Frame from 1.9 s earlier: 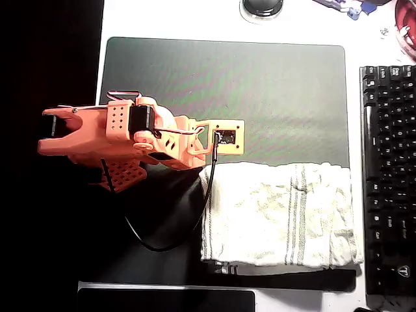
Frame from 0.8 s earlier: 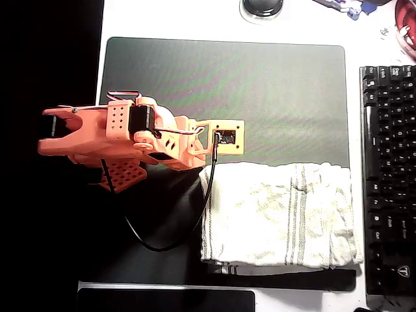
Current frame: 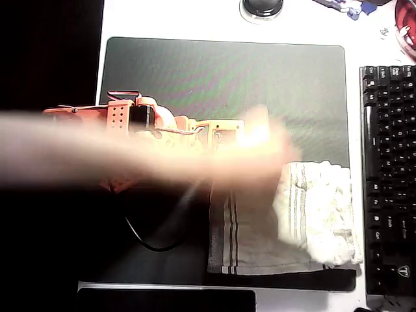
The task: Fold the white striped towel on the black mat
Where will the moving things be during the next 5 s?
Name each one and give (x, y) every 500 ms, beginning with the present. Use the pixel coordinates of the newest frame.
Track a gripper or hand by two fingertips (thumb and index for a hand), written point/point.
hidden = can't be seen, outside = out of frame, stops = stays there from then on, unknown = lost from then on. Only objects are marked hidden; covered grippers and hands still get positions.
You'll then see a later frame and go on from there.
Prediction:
white striped towel: (280, 207) (281, 152) stops
orange robot gripper: (197, 162)/(197, 157) (197, 162)/(197, 157) (197, 162)/(197, 157) (198, 161)/(197, 156) (201, 154)/(200, 148) (209, 125)/(207, 120) (229, 77)/(226, 72) (251, 61)/(248, 53) (259, 67)/(257, 52) (267, 72)/(266, 50) (270, 71)/(269, 51)
human hand: (259, 111)/(280, 125) outside outside outside outside outside (1, 261)/(8, 246) (34, 245)/(52, 226) (55, 242)/(71, 224) (77, 239)/(90, 222) (87, 240)/(99, 222)

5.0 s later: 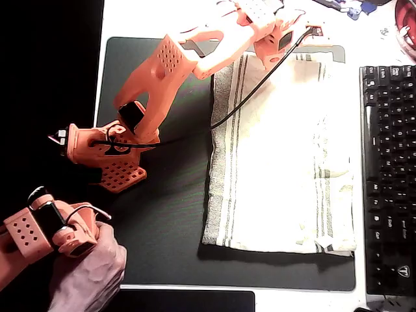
white striped towel: (281, 152) (281, 150) (281, 147) (283, 153) (285, 176) (282, 193) (279, 193) stops
orange robot gripper: (270, 71)/(269, 51) (270, 59)/(269, 49) (279, 52)/(277, 47) (295, 78)/(294, 73) (292, 138)/(293, 132) (274, 199)/(276, 194) (255, 226)/(258, 221) (247, 210)/(253, 195) (225, 178)/(227, 160) (213, 166)/(212, 150) (208, 165)/(206, 153)
human hand: (87, 240)/(99, 222) (64, 228)/(77, 208) (52, 246)/(66, 225) outside outside outside outside outside outside outside outside

